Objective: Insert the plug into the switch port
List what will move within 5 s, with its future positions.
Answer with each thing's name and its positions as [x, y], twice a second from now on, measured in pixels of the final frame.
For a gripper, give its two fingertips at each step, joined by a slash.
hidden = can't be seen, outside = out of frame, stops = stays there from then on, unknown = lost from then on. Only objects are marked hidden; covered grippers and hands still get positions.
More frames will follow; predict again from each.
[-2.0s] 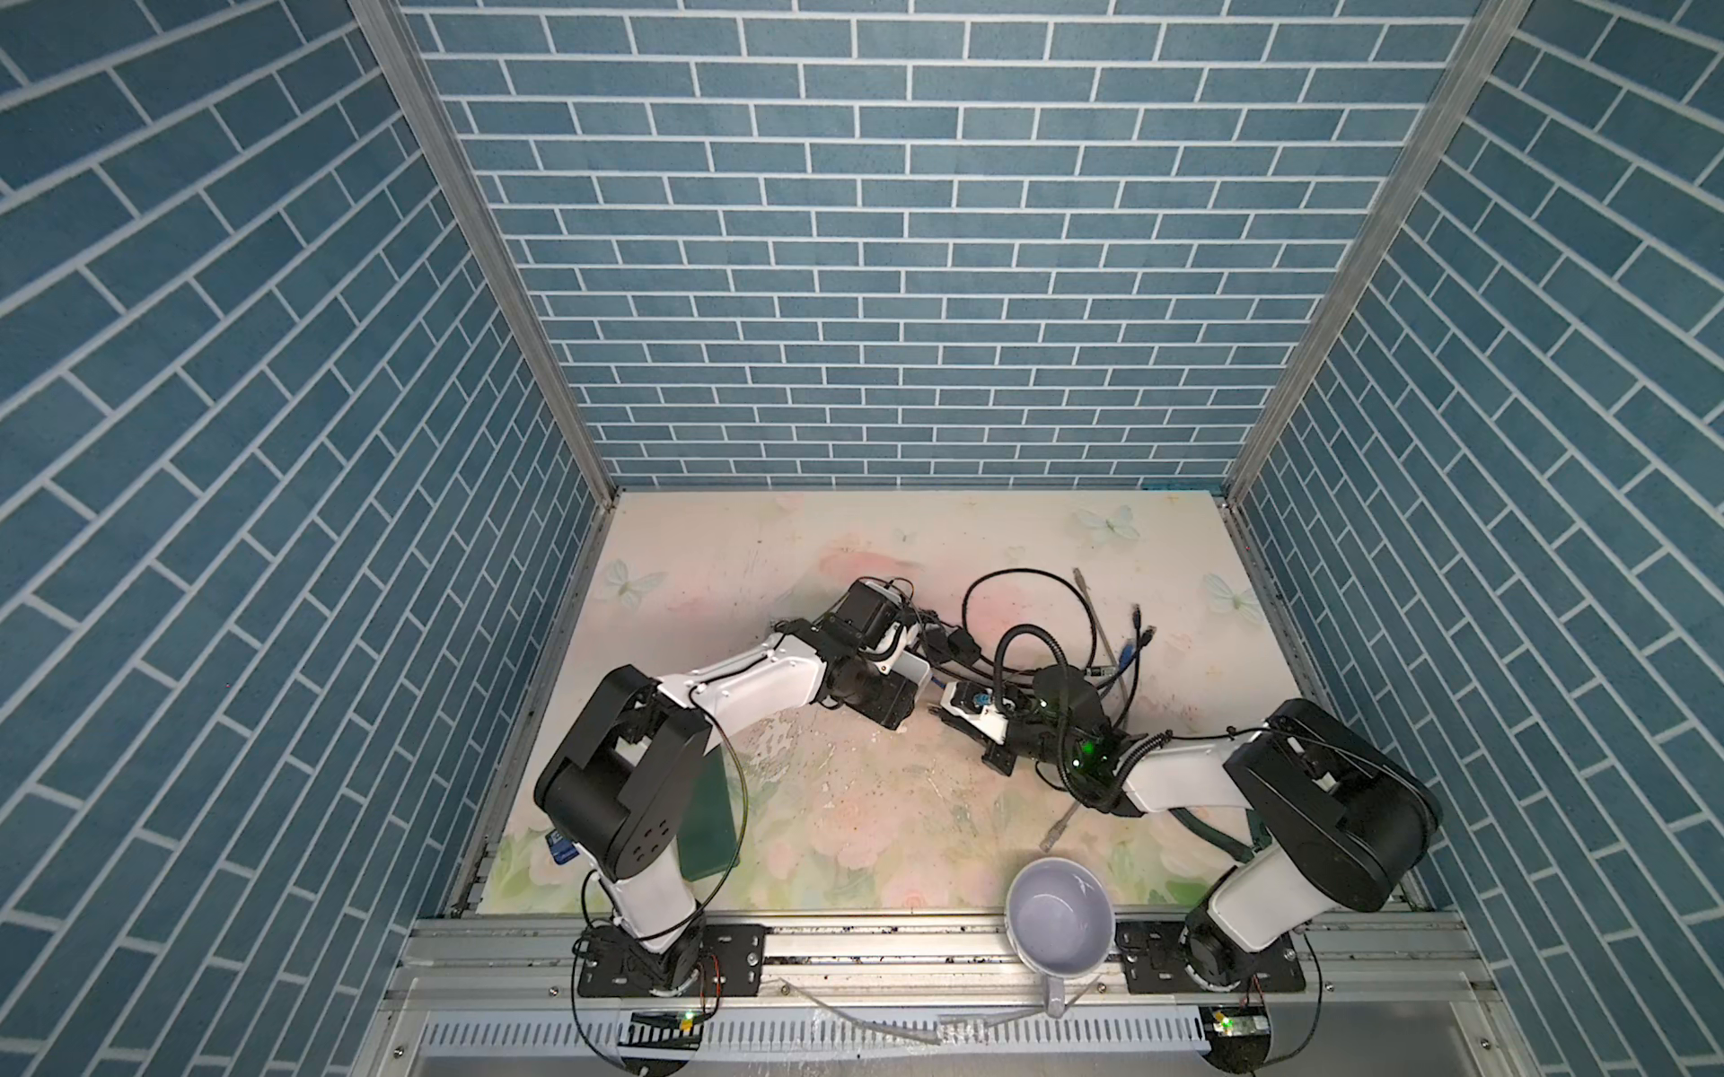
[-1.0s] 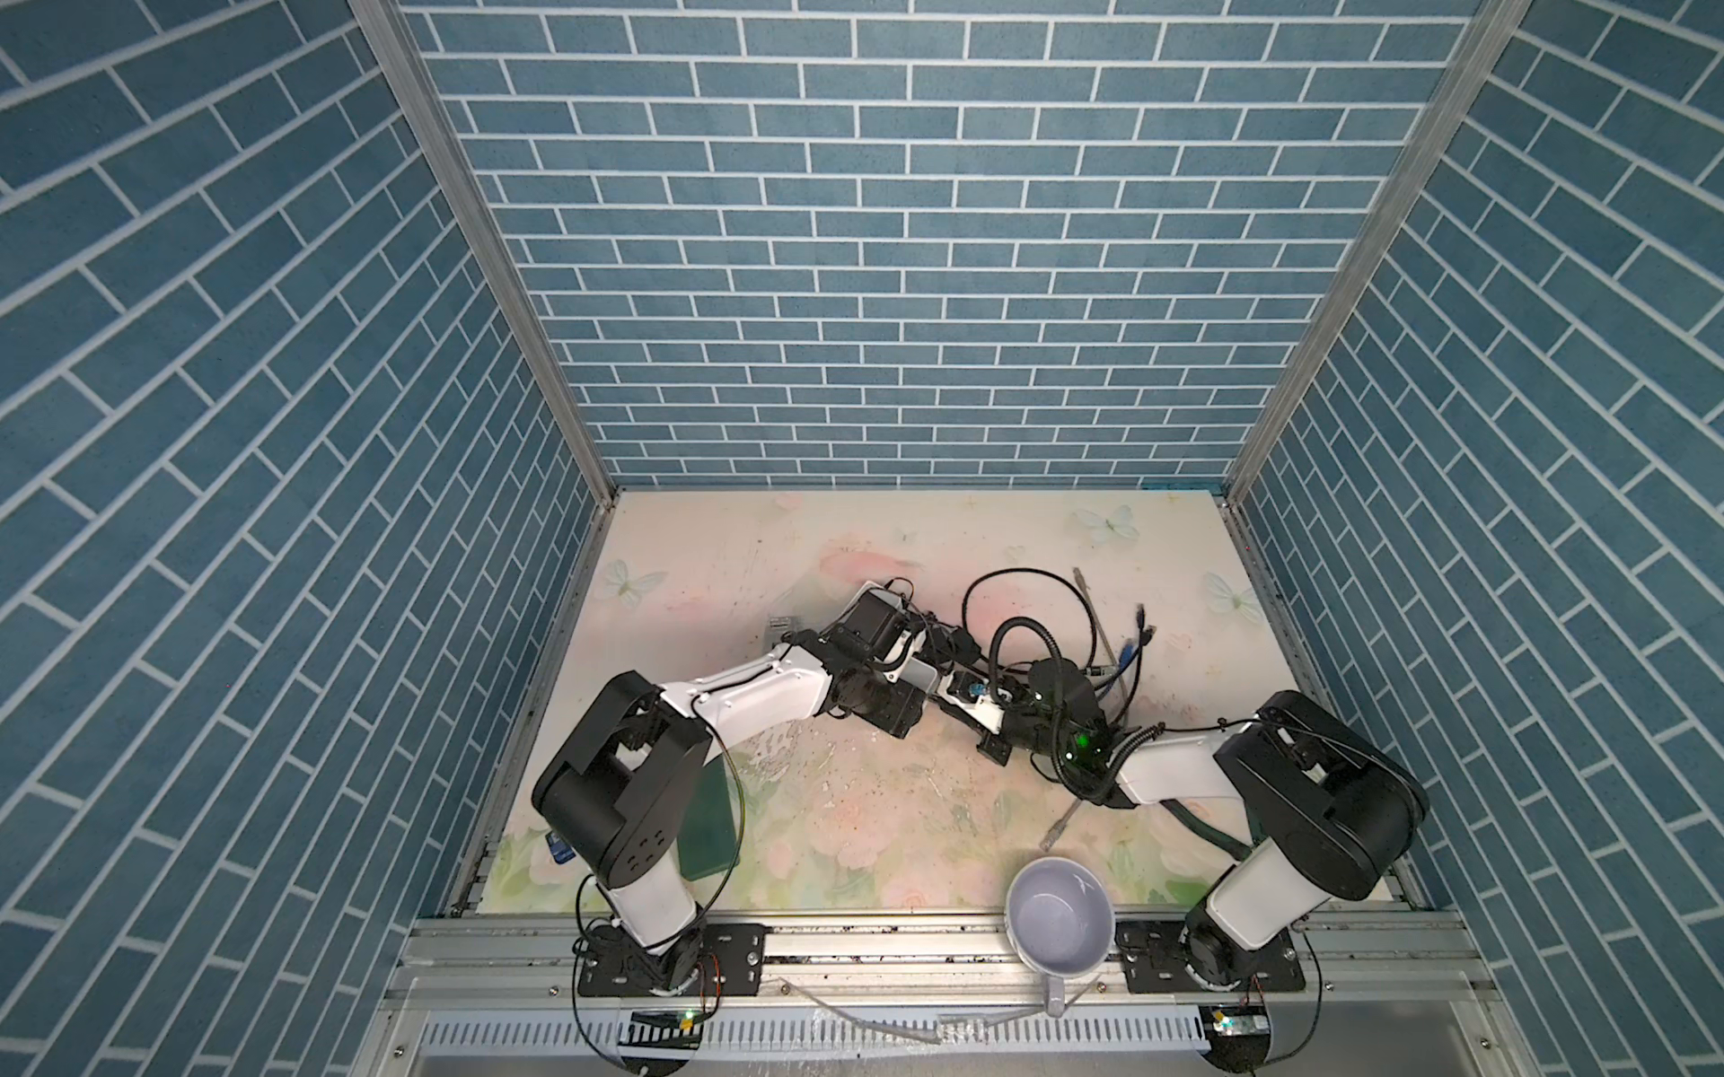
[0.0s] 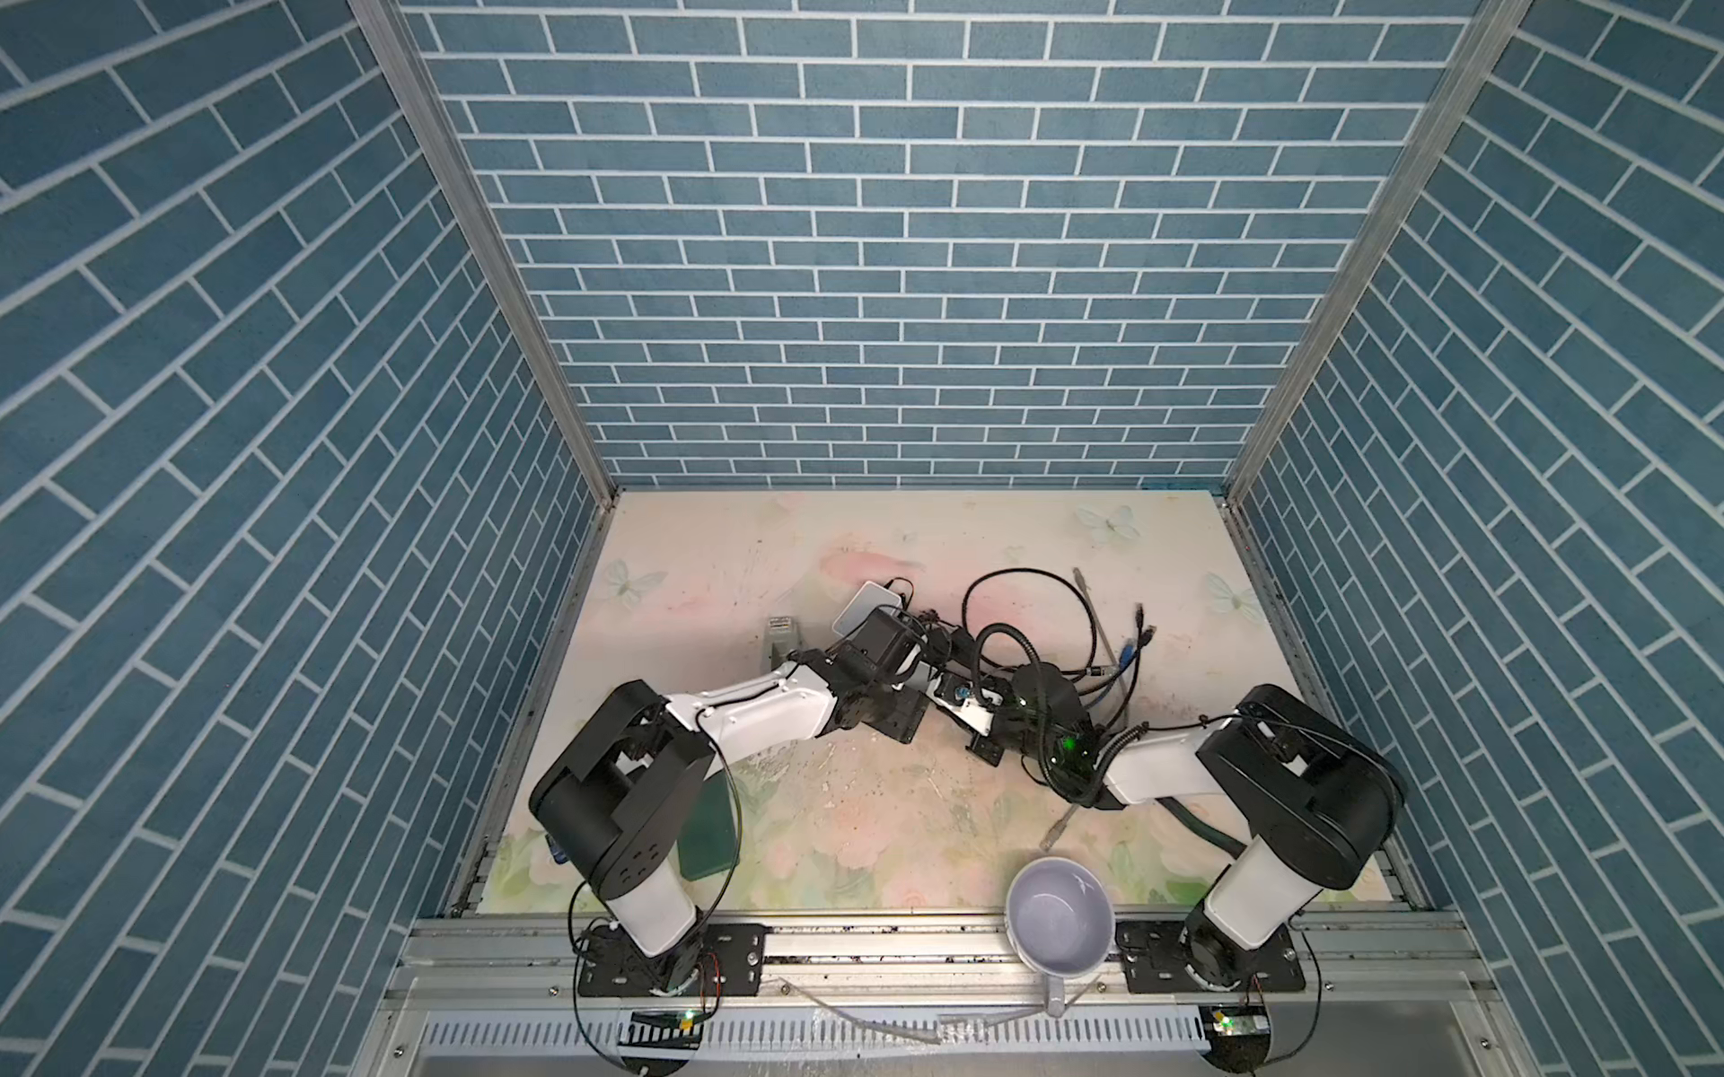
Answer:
small white network switch: [913, 681] [912, 688] [910, 700] [905, 708] [900, 714] [900, 714] [900, 714] [901, 712] [902, 711] [902, 711] hidden
robot's left gripper: [885, 697]/[926, 718] [881, 699]/[923, 718] [880, 709]/[922, 727] [865, 701]/[923, 726] [876, 653]/[939, 673] [880, 647]/[943, 662] [857, 655]/[921, 662] [850, 652]/[913, 663] [843, 648]/[907, 658] [843, 642]/[907, 657] [907, 649]/[961, 686]
robot's right gripper: [937, 706]/[940, 700] [939, 706]/[942, 701] [956, 691]/[966, 673] [1033, 646]/[1051, 637] [1109, 675]/[1134, 677] [1122, 726]/[1148, 733] [1121, 738]/[1143, 743] [1117, 743]/[1133, 746] [1112, 750]/[1122, 753] [1114, 746]/[1116, 747] [1118, 695]/[1120, 697]

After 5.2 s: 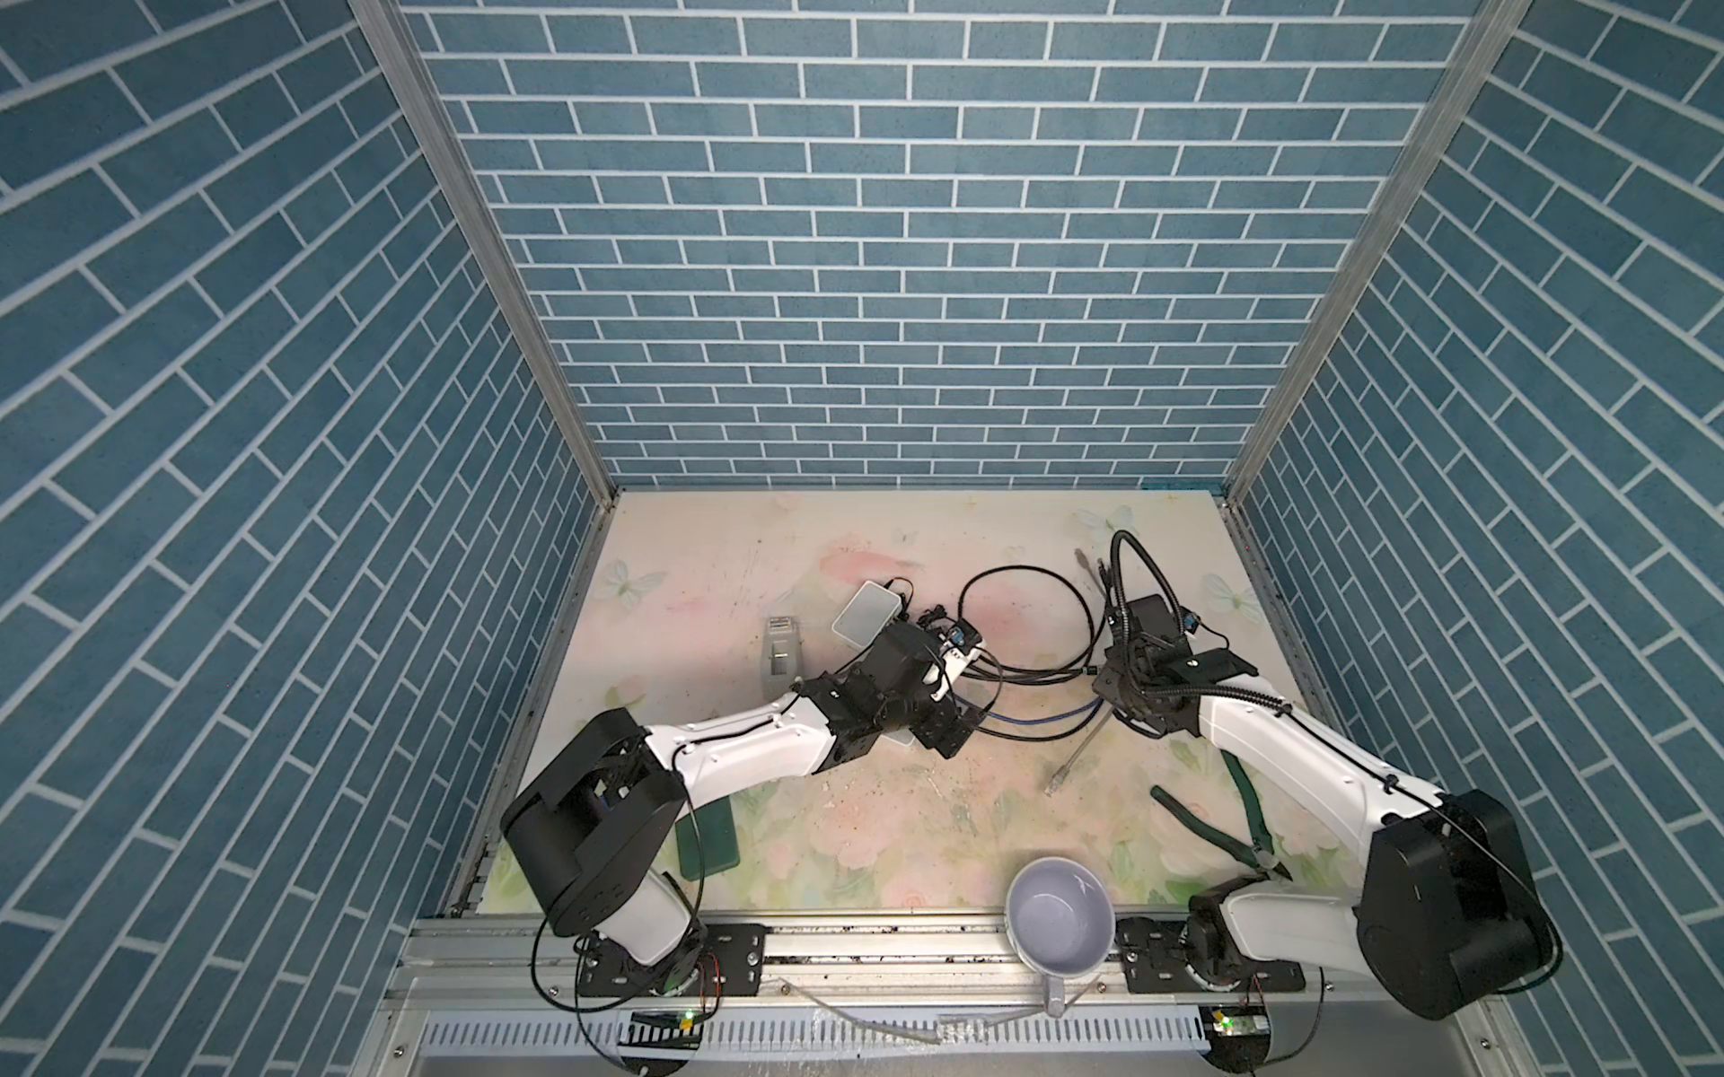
robot's left gripper: [936, 668]/[981, 715] [982, 689]/[1021, 743] [996, 699]/[1038, 757] [1010, 700]/[1049, 751] [1021, 707]/[1046, 740] [1028, 712]/[1040, 729] [1020, 712]/[1031, 729] [1023, 714]/[1045, 754] [1019, 714]/[1040, 749] [1007, 707]/[1021, 729] [1022, 704]/[1028, 713]
robot's right gripper: [1124, 688]/[1126, 689] [1126, 665]/[1127, 666] [1126, 660]/[1127, 661] [1127, 655]/[1128, 657] [1130, 650]/[1131, 651] [1128, 650]/[1129, 652] [1111, 665]/[1112, 666] [1109, 671]/[1110, 672] [1116, 657]/[1117, 658] stops

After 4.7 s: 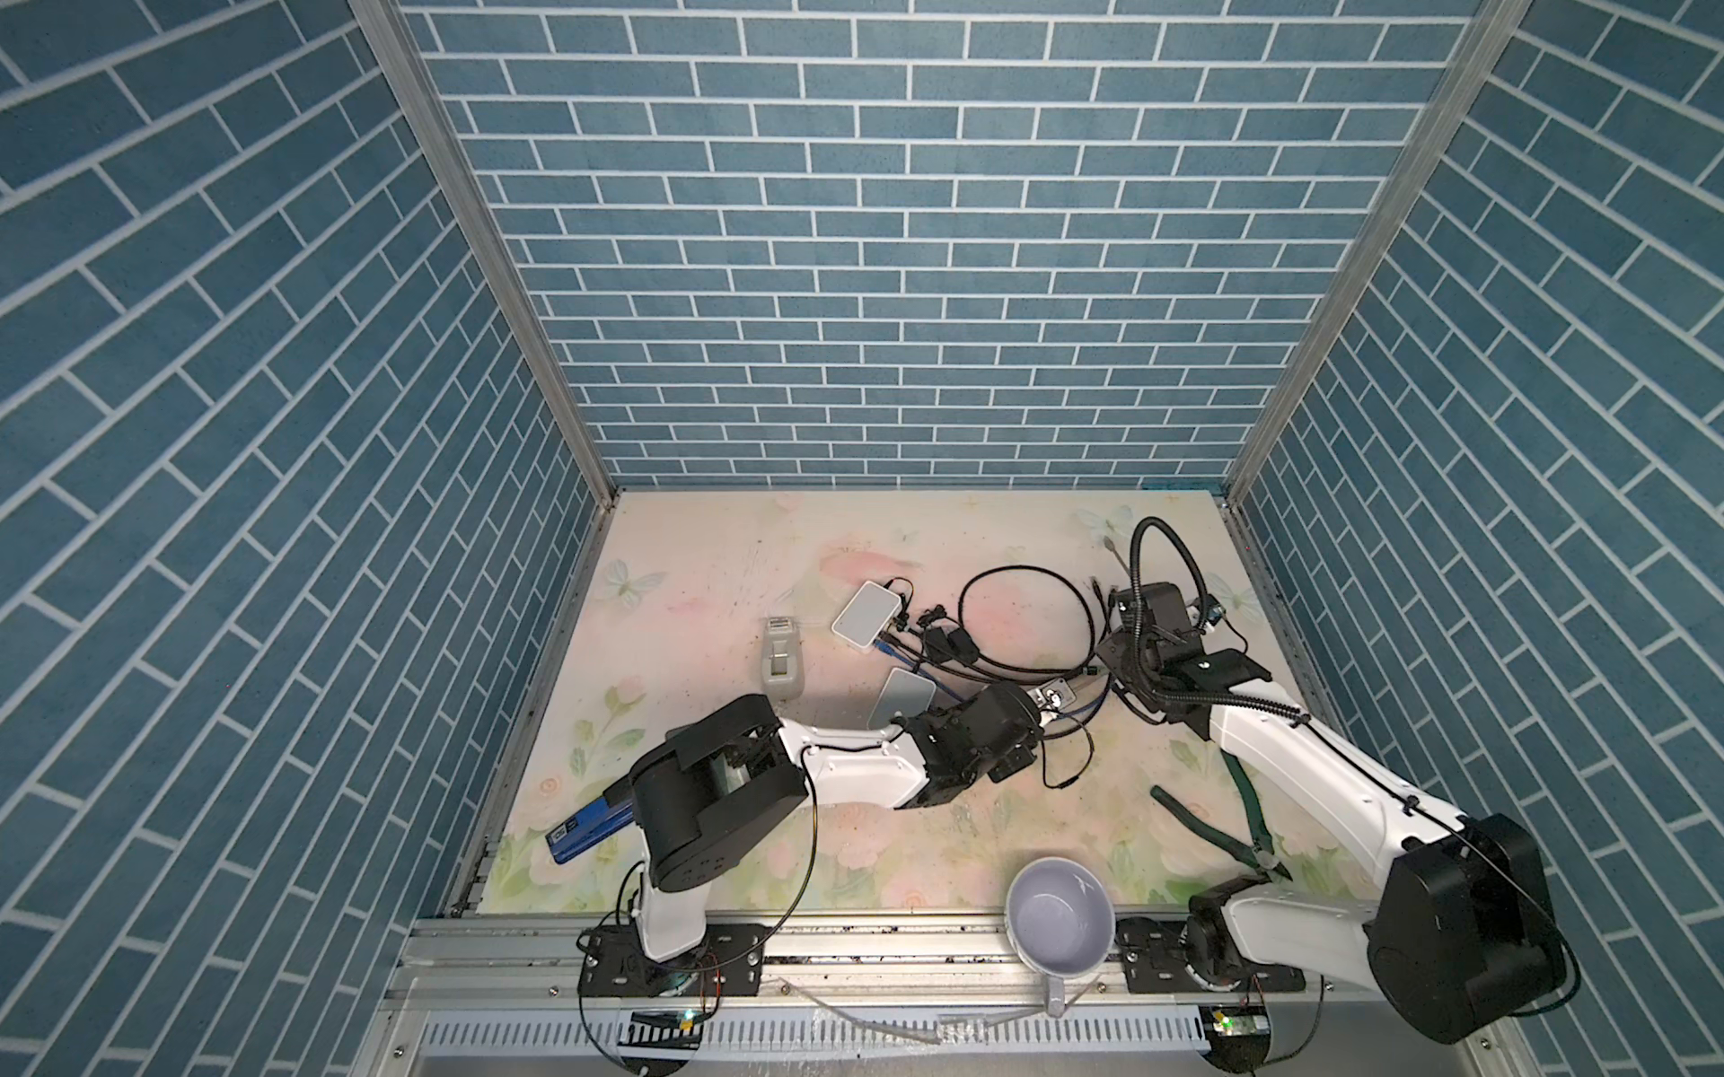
grey ethernet cable: [1118, 670] [1118, 670] [1107, 676] [1107, 685] [1107, 702] [1104, 714] [1100, 716] [1098, 714] [1096, 711] stops
black ethernet cable: [1102, 703] [1102, 703] [1094, 711] [1089, 723] stops
robot's left gripper: [1012, 702]/[1026, 724] [1021, 707]/[1025, 714] [1017, 720]/[1021, 728] [991, 704]/[995, 712] [987, 724]/[991, 732] [985, 730]/[988, 739] [982, 737]/[984, 746] [989, 731]/[991, 740] [989, 733]/[991, 742] [972, 712]/[984, 749] [904, 706]/[945, 764]
robot's right gripper: [1125, 652]/[1127, 654] [1124, 653]/[1125, 654] [1108, 671]/[1115, 676] [1097, 696]/[1112, 699] [1037, 690]/[1048, 678] [1010, 740]/[1011, 717] [1005, 749]/[1003, 726] [1000, 751]/[998, 728] [995, 740]/[994, 732] [994, 736]/[993, 730] [974, 728]/[975, 722]

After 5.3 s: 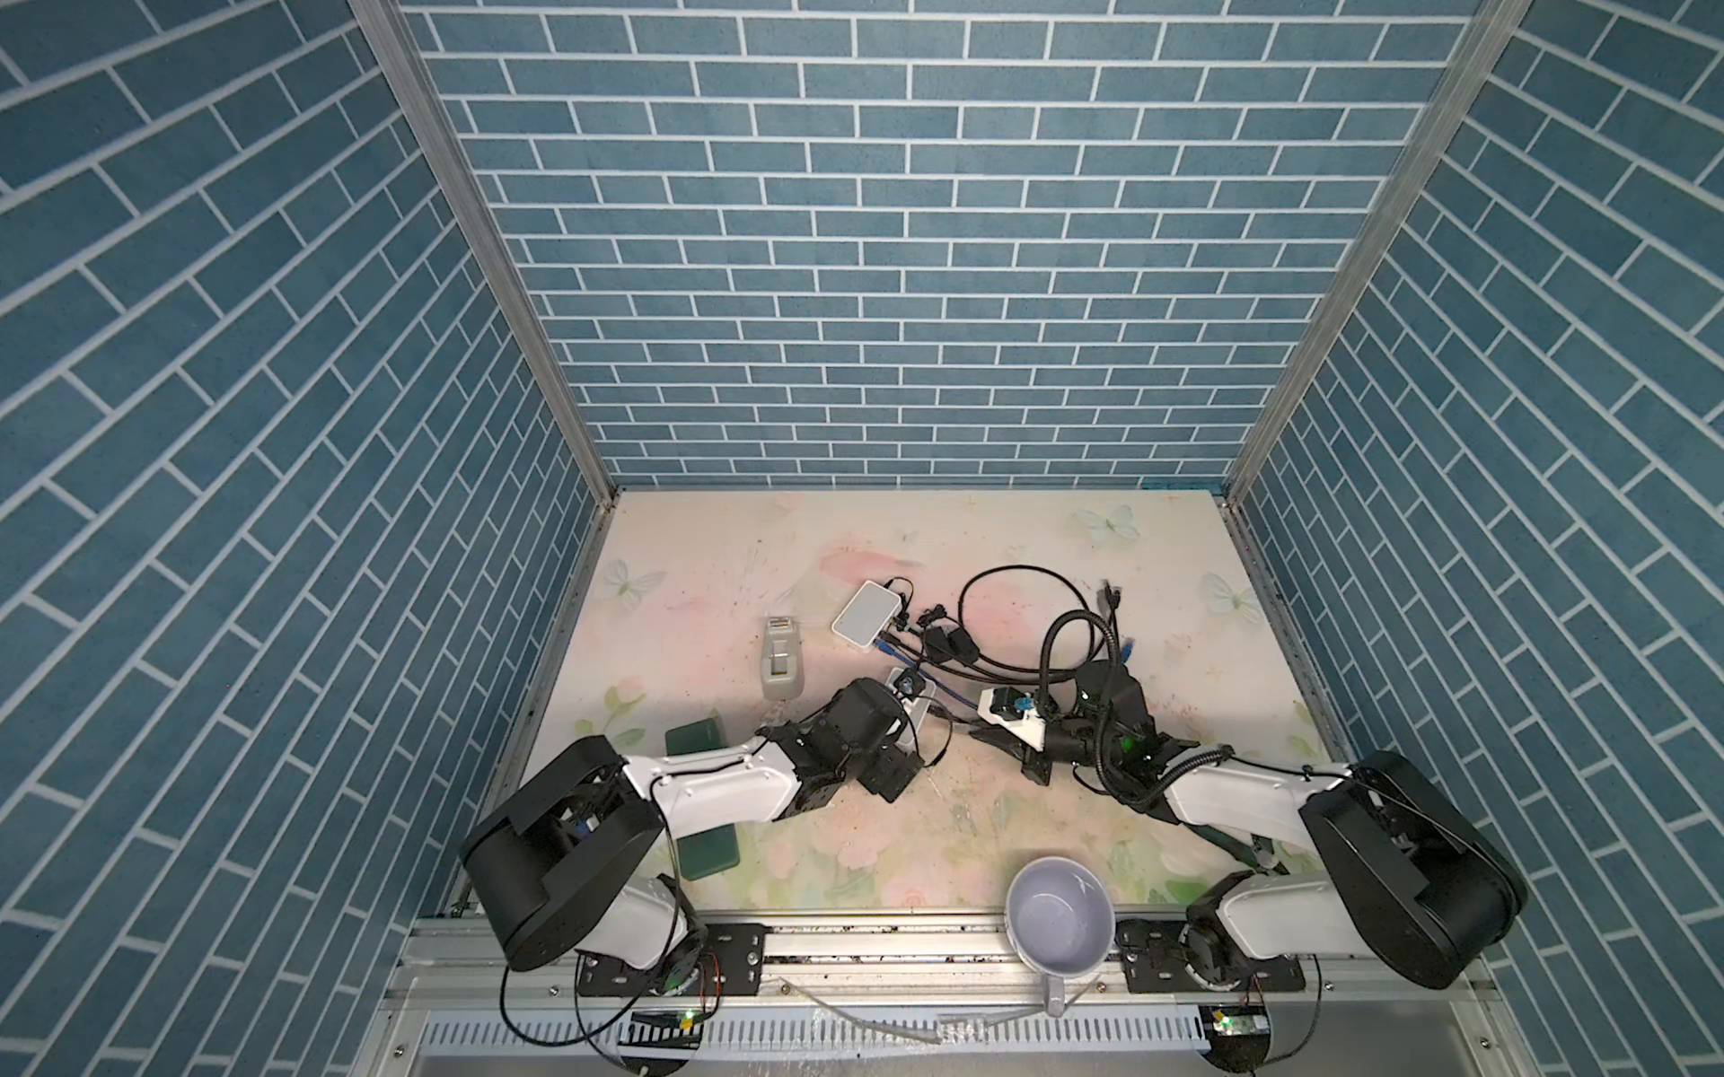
robot's left gripper: [864, 711]/[913, 757] [866, 699]/[916, 738] [874, 700]/[912, 725] [886, 706]/[927, 722] [894, 700]/[935, 715] stops

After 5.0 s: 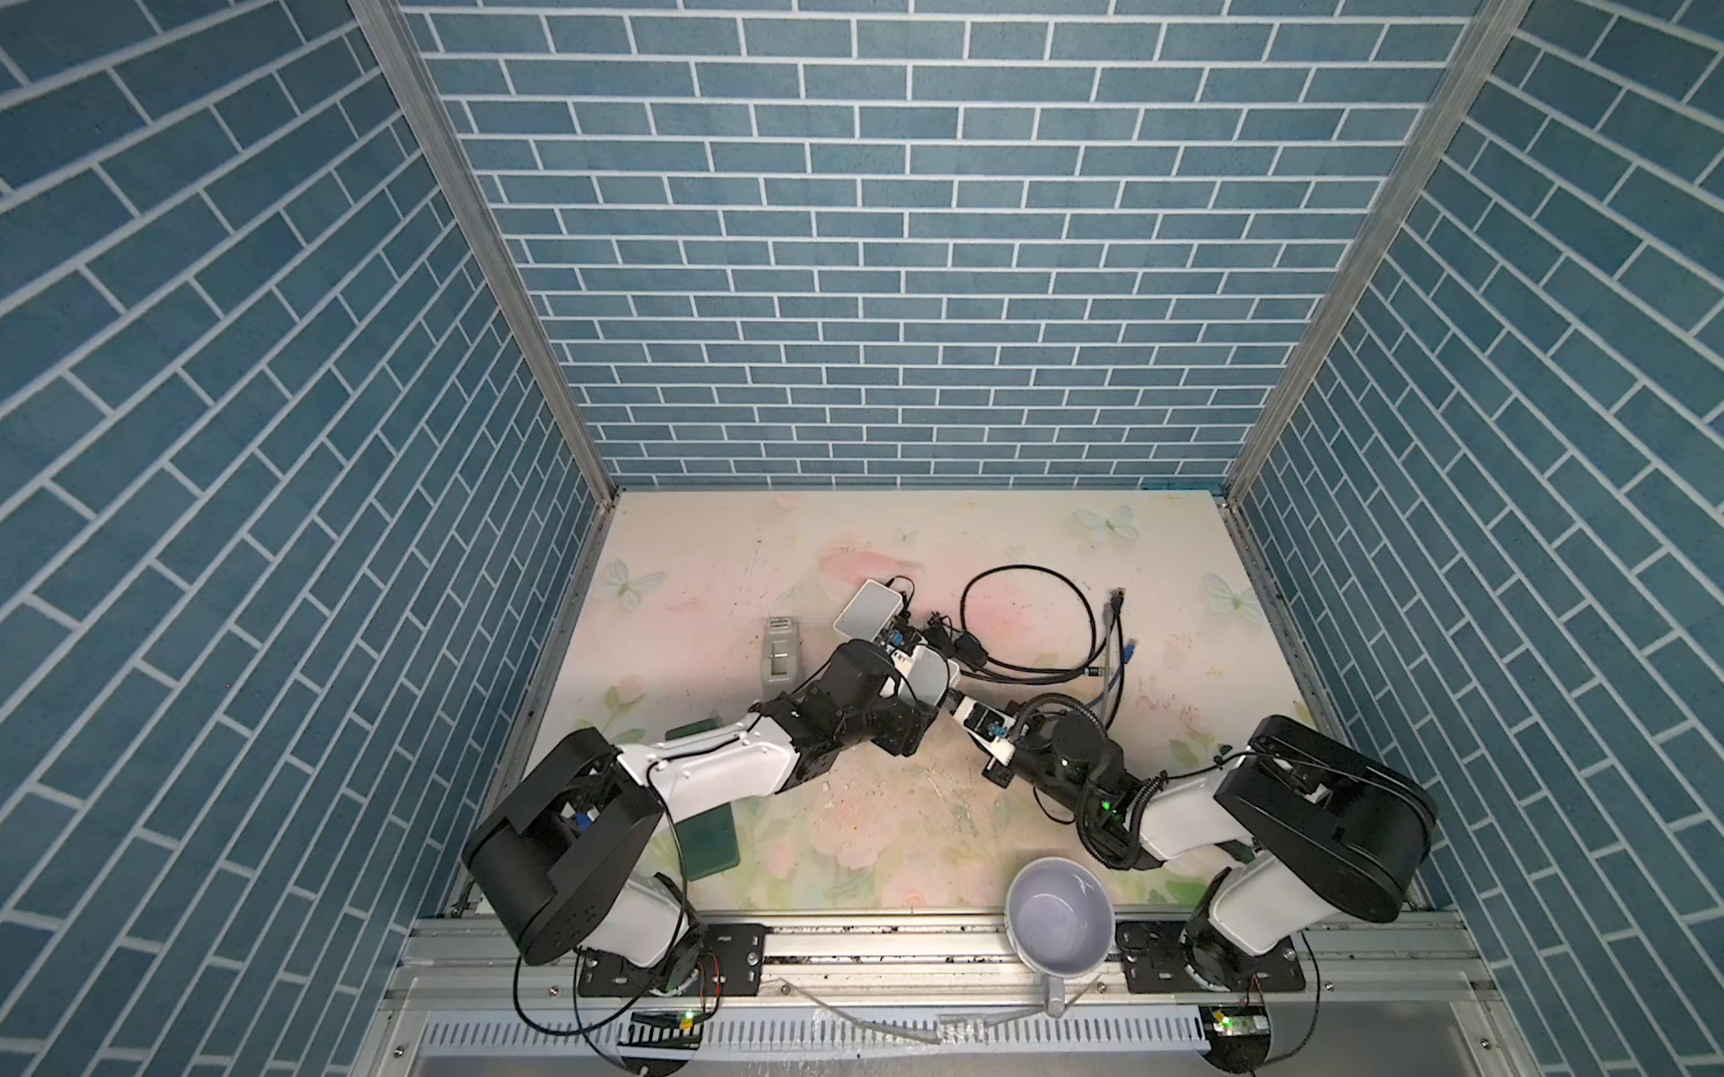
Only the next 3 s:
robot's left gripper: [901, 692]/[940, 716] [902, 686]/[941, 713] [893, 686]/[933, 712] [869, 699]/[910, 721] [851, 660]/[910, 692] [694, 642]/[765, 653] [676, 653]/[743, 659]
robot's right gripper: [953, 711]/[956, 706] [955, 710]/[958, 705] [951, 714]/[958, 704] [963, 709]/[987, 685] [1072, 639]/[1139, 621] [1121, 650]/[1184, 645] [1138, 639]/[1202, 641]

